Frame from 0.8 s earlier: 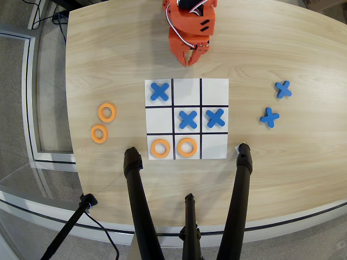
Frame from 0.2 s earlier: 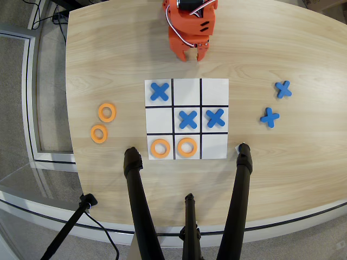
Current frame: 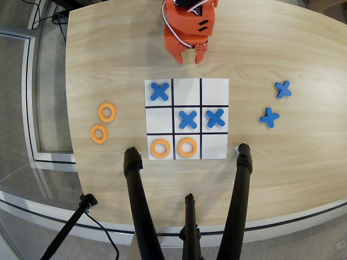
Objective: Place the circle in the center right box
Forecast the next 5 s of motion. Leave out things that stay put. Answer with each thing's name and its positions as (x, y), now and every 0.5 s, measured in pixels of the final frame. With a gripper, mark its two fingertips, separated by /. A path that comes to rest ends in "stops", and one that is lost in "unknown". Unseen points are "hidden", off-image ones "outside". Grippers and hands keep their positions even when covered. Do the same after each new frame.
orange ring: (107, 112) (107, 112) (107, 112) (107, 112) (107, 112) (107, 112) (106, 110) (109, 110) (127, 119) (161, 123) (159, 120)
gripper: (183, 63)/(194, 63) (164, 90)/(180, 94) (136, 111)/(150, 118) (117, 120)/(129, 129) (110, 120)/(122, 128) (108, 115)/(120, 122) (115, 110)/(120, 113) (117, 107)/(118, 108) (135, 121)/(137, 122) (171, 125)/(173, 126) (167, 122)/(169, 122)

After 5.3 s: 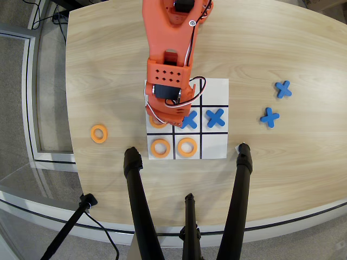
gripper: (168, 120)/(169, 121) (166, 122)/(169, 123) (160, 127)/(169, 130) (182, 89)/(192, 91) (189, 75)/(199, 76) (189, 68)/(189, 68) (177, 63)/(177, 63) (138, 33)/(138, 33) (136, 10)/(136, 10) stops

